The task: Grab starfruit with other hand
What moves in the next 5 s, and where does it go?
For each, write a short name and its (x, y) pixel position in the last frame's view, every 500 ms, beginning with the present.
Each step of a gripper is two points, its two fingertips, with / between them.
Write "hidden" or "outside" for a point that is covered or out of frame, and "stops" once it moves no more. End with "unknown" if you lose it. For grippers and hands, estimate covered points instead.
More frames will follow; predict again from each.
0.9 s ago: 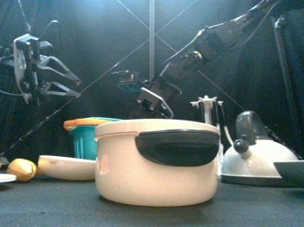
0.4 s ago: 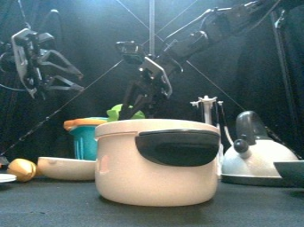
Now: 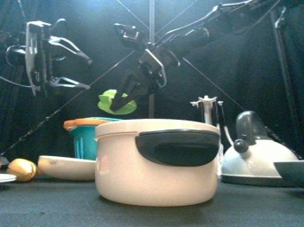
green starfruit: (117, 102) (115, 98) (115, 97) (115, 95) (116, 96) (117, 97) (118, 98) (117, 100) (117, 99) (116, 96) (116, 96)
left gripper: (91, 62)/(89, 88) (100, 77)/(92, 109) (110, 78)/(103, 109) (112, 77)/(106, 110) (111, 81)/(106, 113) (112, 85)/(105, 110) (113, 89)/(103, 104) (111, 90)/(101, 103) (111, 89)/(101, 103) (116, 80)/(111, 114) (116, 81)/(112, 114)
right gripper: (112, 110)/(115, 102) (109, 106)/(113, 99) (109, 105)/(113, 97) (110, 103)/(114, 96) (111, 104)/(114, 96) (112, 105)/(115, 97) (113, 107)/(116, 99) (114, 108)/(117, 97) (113, 107)/(117, 96) (110, 104)/(114, 96) (110, 104)/(114, 96)

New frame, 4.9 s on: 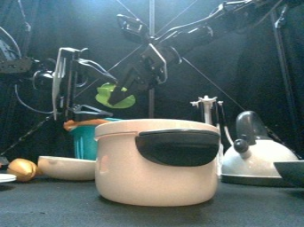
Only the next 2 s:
left gripper: (117, 82)/(113, 115) (113, 80)/(108, 113) (114, 84)/(106, 110) (114, 88)/(104, 107) (114, 91)/(102, 105)

